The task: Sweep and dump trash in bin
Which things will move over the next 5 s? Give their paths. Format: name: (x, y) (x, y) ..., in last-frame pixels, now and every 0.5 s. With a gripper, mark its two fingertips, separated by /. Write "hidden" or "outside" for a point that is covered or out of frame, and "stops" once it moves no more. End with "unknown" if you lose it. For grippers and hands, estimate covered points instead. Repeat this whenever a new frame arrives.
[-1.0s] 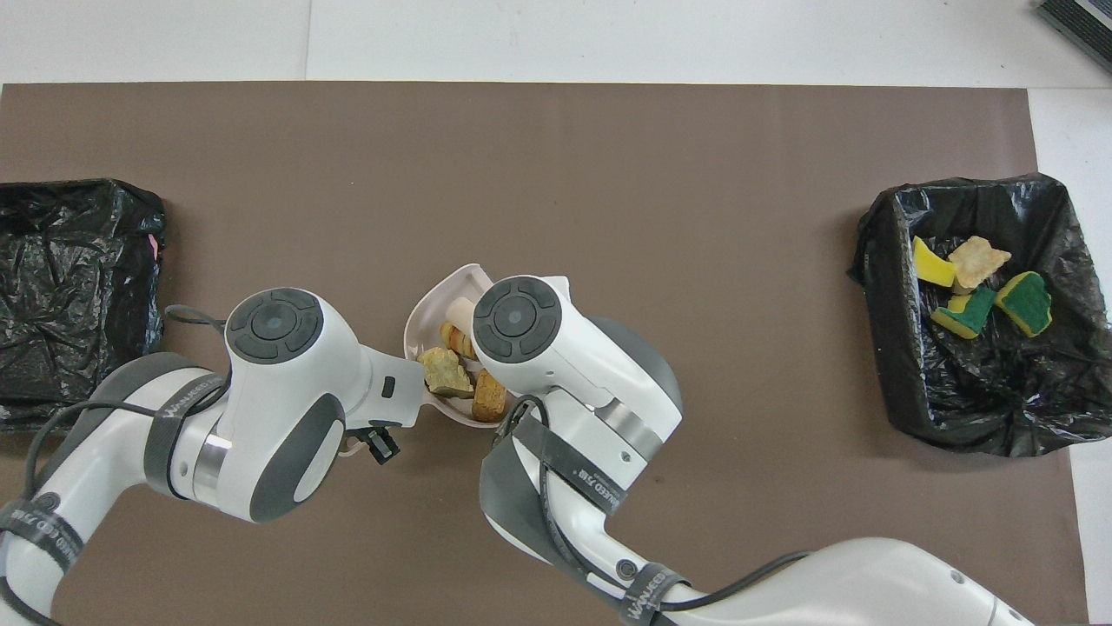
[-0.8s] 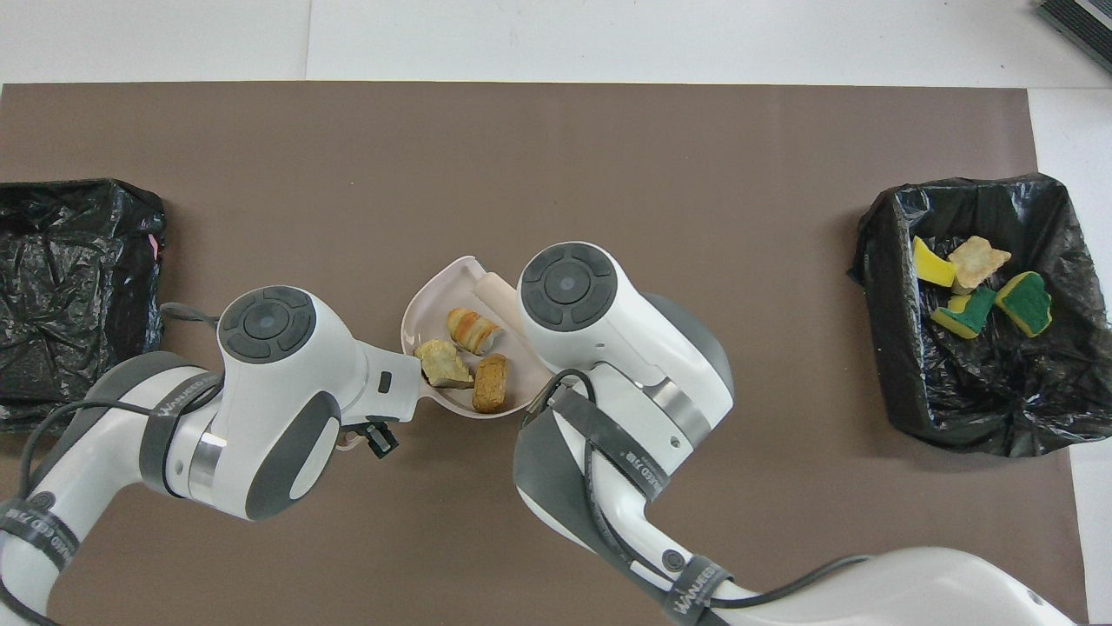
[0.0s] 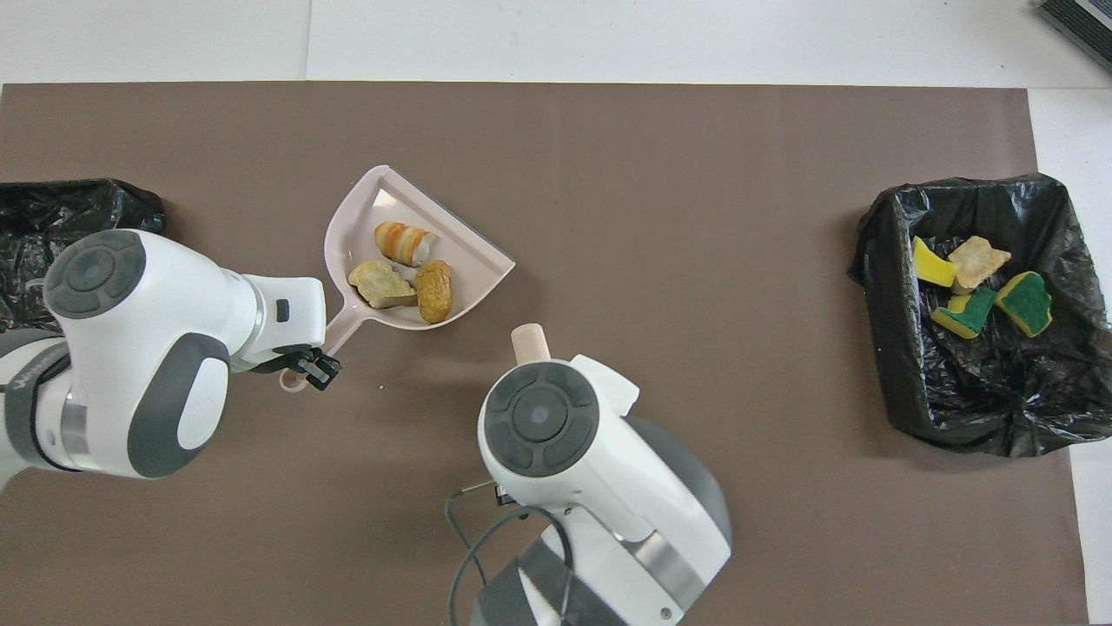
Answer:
pale pink dustpan: (403, 264) (267, 226) (116, 227) (10, 310) (2, 356) hidden hidden hidden (55, 239) (217, 196) (420, 202)
beige hand brush: (549, 433) (513, 496) (506, 516) stops
orange striped bread roll: (405, 242) (274, 204) (129, 204) (12, 263) hidden hidden (81, 301) (80, 301) (80, 301) (80, 301) hidden
pale yellow food chunk: (381, 283) (246, 250) (115, 242) hidden hidden hidden (58, 289) (54, 290) (54, 290) (54, 290) hidden
golden brown nugget: (434, 290) (304, 252) (150, 260) (17, 329) hidden (18, 351) (71, 352) (68, 357) (66, 356) (66, 355) hidden
robot's left gripper: (329, 363)/(311, 349) (206, 319)/(186, 305) (1, 338)/outside outside outside outside outside outside outside (179, 328)/(148, 322) (432, 320)/(405, 320)
robot's right gripper: (577, 482)/(557, 488) (517, 555)/(498, 556) (523, 556)/(494, 556) (565, 518)/(491, 521) (717, 410)/(635, 429) (866, 335)/(784, 361) (959, 299)/(873, 314) (1026, 280)/(935, 284) (1050, 292)/(954, 296) stops

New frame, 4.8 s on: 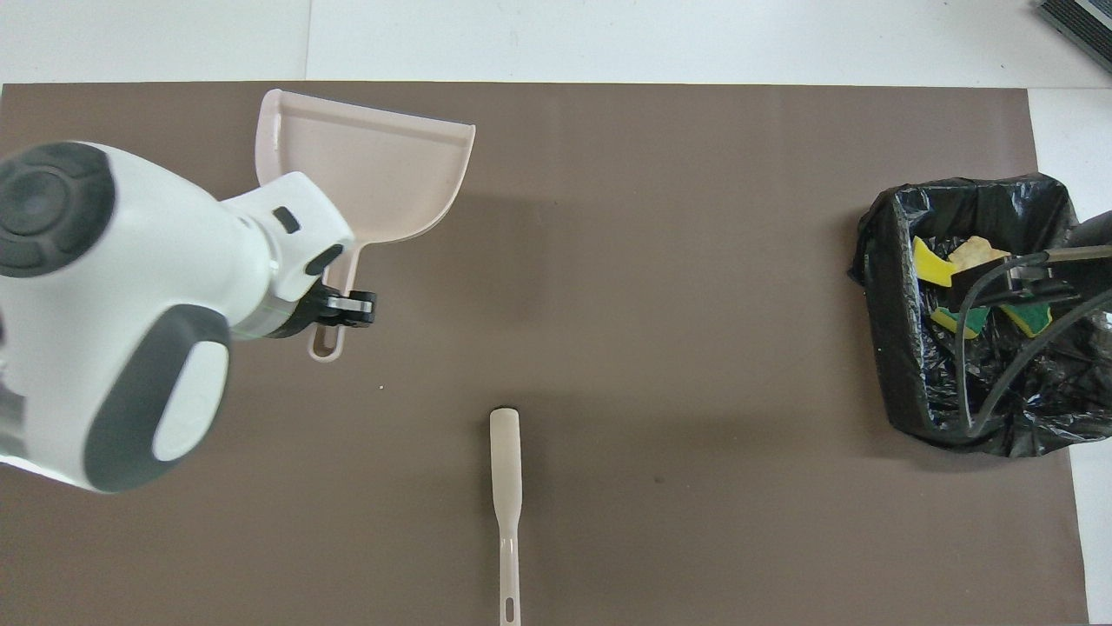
pale pink dustpan: (361, 184) (498, 225) (514, 248) (522, 257) (534, 269) stops
robot's left gripper: (353, 314)/(324, 311) (510, 334)/(486, 334) (512, 349)/(489, 347) (522, 350)/(500, 349) (537, 361)/(513, 360) (510, 327)/(444, 329) (366, 314)/(294, 320) (211, 325)/(130, 325) (117, 338)/(15, 337) (100, 337)/outside (103, 318)/outside

